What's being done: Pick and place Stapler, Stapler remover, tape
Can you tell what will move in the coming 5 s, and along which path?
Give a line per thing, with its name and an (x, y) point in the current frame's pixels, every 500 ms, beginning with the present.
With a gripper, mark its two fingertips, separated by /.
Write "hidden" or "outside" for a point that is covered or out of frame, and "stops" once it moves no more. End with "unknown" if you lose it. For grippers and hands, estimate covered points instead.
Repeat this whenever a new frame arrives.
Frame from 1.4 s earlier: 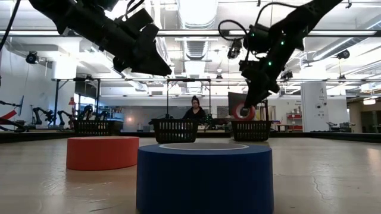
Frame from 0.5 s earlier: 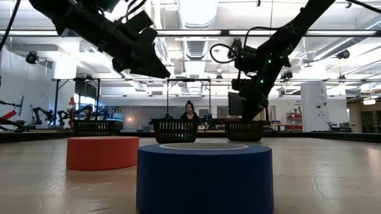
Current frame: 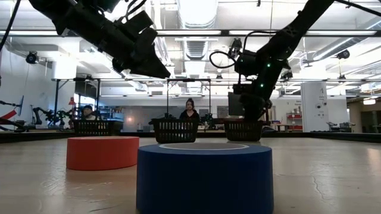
red tape roll: (102, 153) (102, 153) (102, 153) (102, 153) (102, 153) (108, 151) (108, 153) (108, 153) (117, 144) (171, 103) (185, 75)
robot's left gripper: (163, 76)/(168, 75) (163, 76)/(168, 75) (163, 76)/(168, 75) (169, 77)/(171, 75) (154, 79)/(148, 71) (120, 134)/(109, 130) (139, 116)/(133, 112) (127, 133)/(116, 129) (132, 140)/(127, 140) (174, 99)/(175, 100) (180, 57)/(182, 59)
robot's right gripper: (245, 128)/(248, 127) (247, 122)/(251, 120) (246, 113)/(250, 111) (232, 102)/(235, 105) (228, 95)/(227, 101) (217, 81)/(215, 88) (223, 85)/(219, 92) (223, 85)/(219, 91) (217, 80)/(214, 87) (207, 70)/(206, 79) (193, 61)/(197, 71)

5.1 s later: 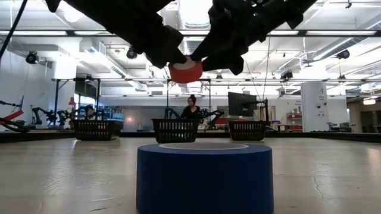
red tape roll: (186, 70) (188, 69) (191, 69) (198, 77) (213, 90) (240, 97) (243, 116) (244, 124) (245, 128) stops
robot's left gripper: (180, 57)/(182, 59) (182, 53)/(184, 54) (184, 50)/(186, 52) (183, 50)/(188, 53) (182, 51)/(188, 53) (184, 52)/(190, 55) (186, 54)/(192, 56) (189, 56)/(195, 57) (189, 56)/(195, 57) (188, 58)/(194, 59) (205, 62)/(205, 52)
robot's right gripper: (193, 59)/(197, 70) (191, 60)/(196, 70) (192, 62)/(195, 68) (196, 70)/(199, 75) (212, 91)/(216, 93) (239, 92)/(242, 93) (241, 112)/(244, 113) (242, 118)/(245, 118) (250, 117)/(255, 113) (237, 113)/(240, 114) (231, 106)/(231, 109)

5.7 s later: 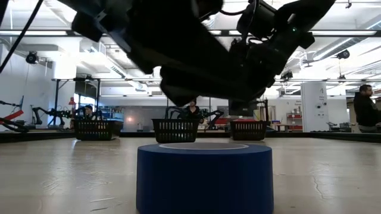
blue tape roll: (205, 180) (207, 178) (210, 175) (213, 163) (214, 143) (213, 166) (208, 174) (221, 164) (220, 135) (211, 101) (209, 92)
robot's left gripper: (238, 95)/(236, 79) (230, 132)/(227, 121) (218, 148)/(216, 146) (217, 152)/(217, 150) (216, 154)/(216, 153) (224, 148)/(224, 145) (212, 158)/(207, 156) (220, 147)/(219, 146) (214, 106)/(215, 108) (204, 75)/(207, 77) (203, 74)/(206, 77)
robot's right gripper: (233, 105)/(232, 109) (248, 124)/(248, 127) (247, 119)/(245, 123) (239, 111)/(237, 115) (239, 110)/(237, 115) (239, 110)/(236, 115) (239, 110)/(236, 115) (238, 109)/(236, 114) (238, 106)/(238, 114) (227, 87)/(226, 99) (223, 80)/(223, 93)

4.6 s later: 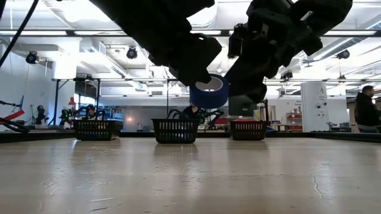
blue tape roll: (209, 92) (209, 92) (207, 91) (211, 82) (212, 76) (213, 79) (222, 76) (245, 77) (247, 98) (242, 117) (243, 122)
robot's left gripper: (203, 74)/(206, 77) (202, 75)/(205, 77) (198, 77)/(201, 79) (200, 68)/(204, 70) (200, 63)/(203, 64) (200, 65)/(207, 67) (200, 66)/(209, 69) (205, 72)/(214, 75) (210, 78)/(219, 79) (210, 79)/(219, 80) (211, 83)/(220, 84)
robot's right gripper: (224, 81)/(223, 94) (223, 79)/(223, 92) (222, 76)/(221, 90) (218, 72)/(218, 86) (216, 73)/(216, 85) (217, 76)/(217, 86) (226, 75)/(226, 83) (249, 78)/(249, 82) (250, 98)/(252, 100) (245, 117)/(247, 118) (246, 123)/(248, 123)

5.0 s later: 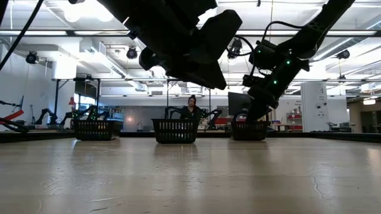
robot's left gripper: (211, 83)/(220, 84) (211, 84)/(220, 84) (210, 78)/(218, 78) (165, 1)/outside (119, 33)/(120, 30) (98, 19)/(96, 17) (97, 38)/(97, 38) (92, 36)/(92, 36) (86, 56)/(86, 56) stops
robot's right gripper: (246, 123)/(248, 123) (248, 116)/(252, 116) (245, 108)/(249, 109) (241, 67)/(241, 70) (269, 54)/(265, 59) (300, 44)/(294, 51) (312, 38)/(306, 43) (316, 44)/(313, 46) (325, 45)/(323, 46) (323, 51)/(321, 52) (323, 51)/(321, 52)

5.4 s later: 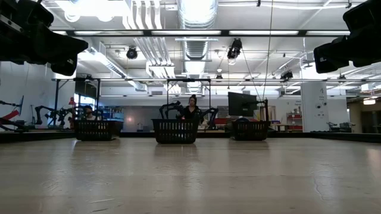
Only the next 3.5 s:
robot's right gripper: (323, 51)/(321, 52) (323, 51)/(321, 52) (323, 51)/(321, 52) (321, 51)/(318, 51) (319, 47)/(317, 48) (312, 51)/(310, 52) (303, 57)/(301, 58) (303, 58)/(301, 58)

